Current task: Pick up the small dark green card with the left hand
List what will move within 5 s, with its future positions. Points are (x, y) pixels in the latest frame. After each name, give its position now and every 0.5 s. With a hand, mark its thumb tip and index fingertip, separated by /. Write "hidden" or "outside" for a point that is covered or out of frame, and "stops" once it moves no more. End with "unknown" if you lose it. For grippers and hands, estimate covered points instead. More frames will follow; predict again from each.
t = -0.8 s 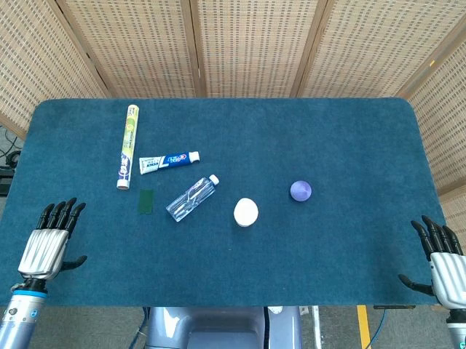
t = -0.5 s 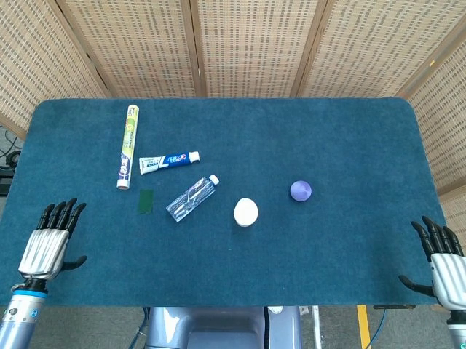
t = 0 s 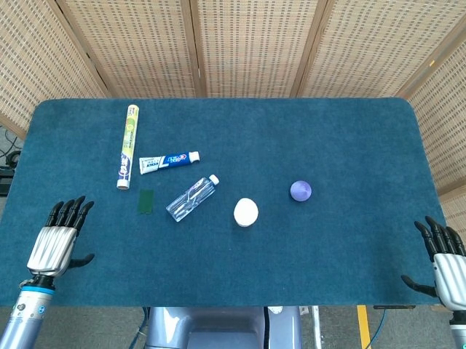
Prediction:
left robot hand: (93, 255)/(93, 202) (107, 244)/(110, 192) (125, 233)/(130, 187) (142, 223)/(149, 183) (144, 222)/(153, 181) (141, 221)/(151, 180) (140, 218)/(151, 178) (142, 214)/(153, 177) (144, 208)/(154, 176) (146, 202)/(153, 176) (147, 200)/(152, 185)

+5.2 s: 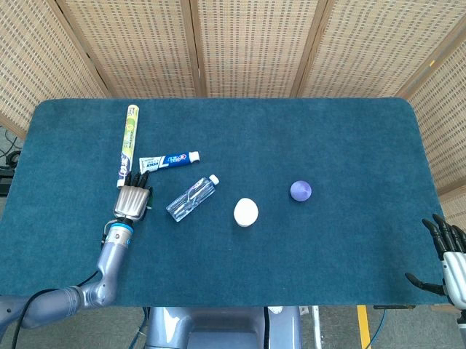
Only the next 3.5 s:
small dark green card: (146, 199) (146, 199) (146, 199) (146, 199) (146, 197) (145, 188) (145, 179) (148, 188)
left robot hand: (147, 199)/(151, 189) (146, 200)/(150, 191) (146, 200)/(149, 193) (145, 198)/(148, 191) (144, 193)/(147, 186) (143, 179)/(146, 172) (142, 174)/(144, 155) (142, 183)/(144, 146)

